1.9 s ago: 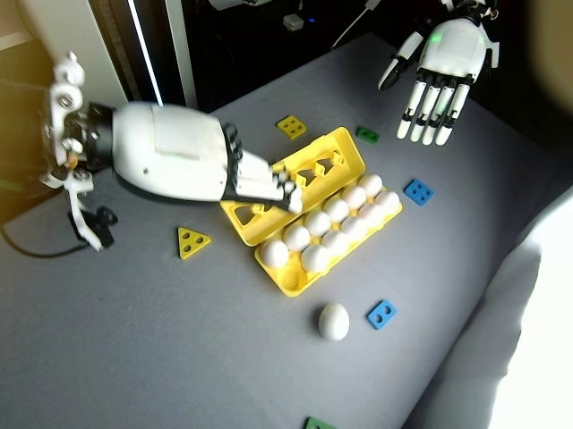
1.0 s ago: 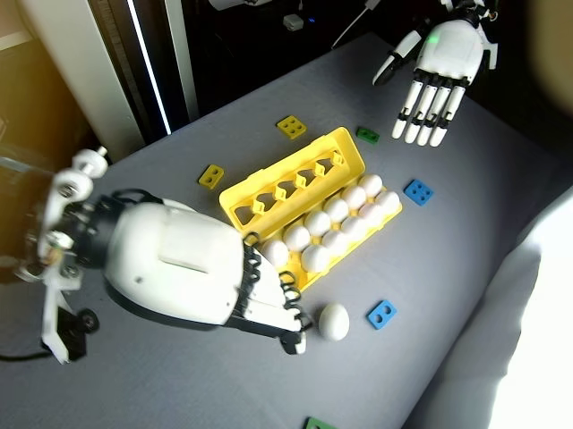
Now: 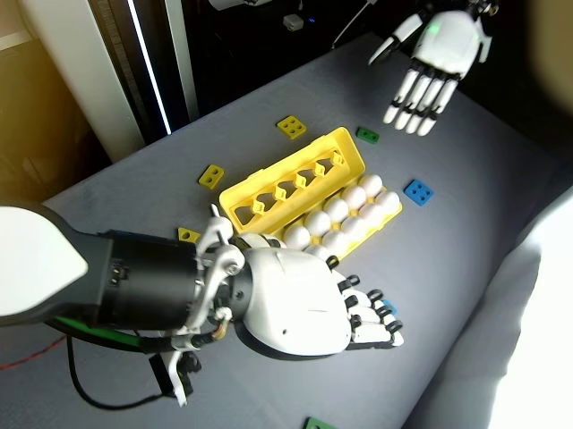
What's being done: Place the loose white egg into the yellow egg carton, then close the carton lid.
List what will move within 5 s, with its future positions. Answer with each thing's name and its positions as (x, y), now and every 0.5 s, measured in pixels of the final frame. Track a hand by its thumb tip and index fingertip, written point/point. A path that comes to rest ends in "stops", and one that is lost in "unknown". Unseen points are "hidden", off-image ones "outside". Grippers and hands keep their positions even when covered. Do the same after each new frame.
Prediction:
left robot hand: (318, 284)/(378, 302) (342, 289)/(407, 303) (354, 294)/(418, 309) (355, 298)/(417, 314) (354, 298)/(416, 314) (356, 297)/(416, 310) (351, 296)/(409, 308) (345, 294)/(401, 304) (342, 297)/(397, 307) (345, 307)/(398, 317) (342, 309)/(392, 322)
right robot hand: (369, 63)/(387, 122) (365, 61)/(378, 120) (358, 59)/(367, 119) (352, 60)/(359, 119) stops

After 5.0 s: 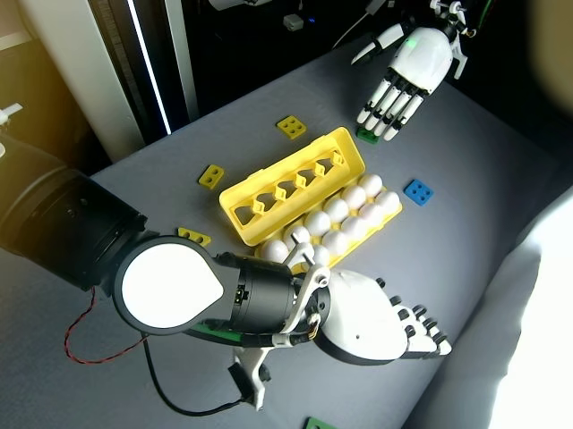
left robot hand: (342, 309)/(392, 322) (335, 309)/(381, 322) (330, 310)/(372, 323) (327, 309)/(364, 322) (324, 310)/(359, 324) (323, 315)/(358, 330) (320, 316)/(354, 332) (317, 316)/(349, 333) (326, 318)/(359, 335) (338, 321)/(372, 337) (337, 301)/(372, 315)

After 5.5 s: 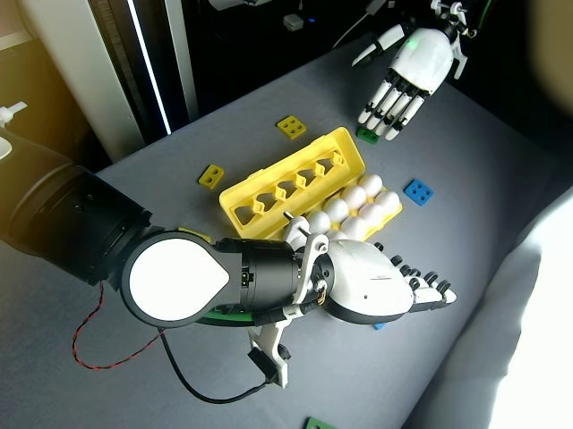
left robot hand: (337, 281)/(371, 294) (330, 280)/(364, 292) (327, 289)/(360, 302) (325, 289)/(358, 302) (325, 294)/(358, 308) (323, 297)/(356, 312) (322, 295)/(354, 310) (321, 294)/(351, 311) (320, 295)/(349, 312) (318, 295)/(347, 313) (314, 295)/(343, 314)

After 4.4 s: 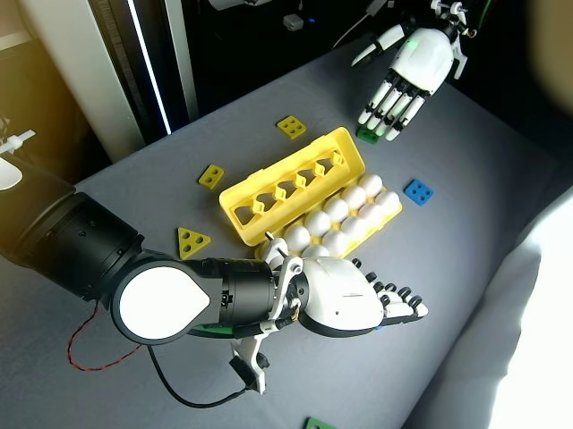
white egg: hidden hidden hidden hidden (302, 258) (299, 259) (298, 260) (299, 261) (298, 264) (295, 272) hidden
left robot hand: (320, 294)/(348, 312) (313, 299)/(342, 318) (318, 279)/(347, 300) (302, 260)/(331, 282) (290, 250)/(317, 272) (286, 250)/(313, 272) (286, 250)/(312, 273) (286, 251)/(312, 273) (286, 247)/(322, 279) (286, 237)/(346, 294) (260, 222)/(344, 286)
right robot hand: (352, 65)/(361, 122) (352, 65)/(361, 122) (352, 65)/(362, 122) (352, 65)/(362, 122) (350, 65)/(360, 122) (349, 65)/(358, 122) (349, 65)/(358, 122) (349, 65)/(357, 122) (348, 64)/(357, 122) (347, 64)/(356, 122) (341, 62)/(349, 120)

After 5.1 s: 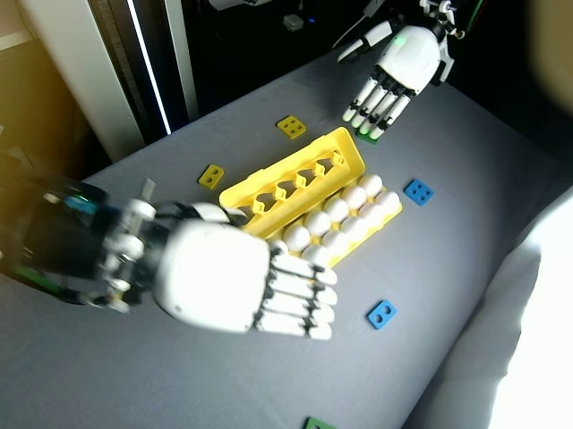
yellow egg carton lid: (293, 186) (293, 186) (293, 186) (293, 186) (293, 186) (294, 184) (299, 184) (325, 216) (331, 226) stops
left robot hand: (246, 217)/(337, 278) (166, 160)/(256, 217) (170, 157)/(256, 207) (171, 163)/(254, 212) (173, 168)/(254, 215) (168, 184)/(252, 235) (167, 189)/(250, 240) (167, 189)/(253, 239) (168, 189)/(253, 239) (168, 189)/(253, 239) (157, 155)/(252, 201)
right robot hand: (338, 61)/(346, 120) (334, 64)/(341, 122) (330, 71)/(338, 128) (329, 74)/(337, 129) (328, 76)/(336, 131) (325, 75)/(334, 131) (320, 68)/(329, 133) (330, 78)/(346, 146) (335, 83)/(352, 151) (349, 51)/(368, 120) (360, 17)/(378, 85)

